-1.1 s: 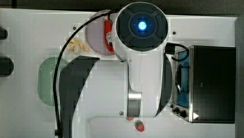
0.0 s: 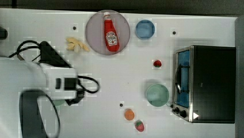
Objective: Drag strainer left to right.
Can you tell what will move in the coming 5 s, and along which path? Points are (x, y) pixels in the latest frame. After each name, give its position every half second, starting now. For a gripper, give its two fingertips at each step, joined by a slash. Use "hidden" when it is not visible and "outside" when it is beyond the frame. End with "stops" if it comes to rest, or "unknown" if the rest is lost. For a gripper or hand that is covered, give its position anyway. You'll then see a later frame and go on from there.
green oval strainer: (55, 82) (55, 82) (55, 82) (55, 82) (57, 82) (65, 82) (76, 83) (89, 84) (104, 82) (119, 80) (130, 82)
gripper: (77, 90)/(60, 71) (55, 98)/(46, 80) (50, 92)/(48, 74) (66, 89)/(66, 74) (70, 90)/(70, 74) (75, 90)/(75, 75) (85, 88)/(87, 72) (100, 90)/(101, 75) (114, 88)/(116, 73) (129, 86)/(131, 71) (139, 89)/(140, 74)

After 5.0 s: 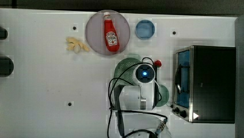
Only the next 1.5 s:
gripper: (139, 88)/(140, 74) (142, 86)/(139, 71) (147, 77)/(138, 58) (142, 85)/(127, 60)

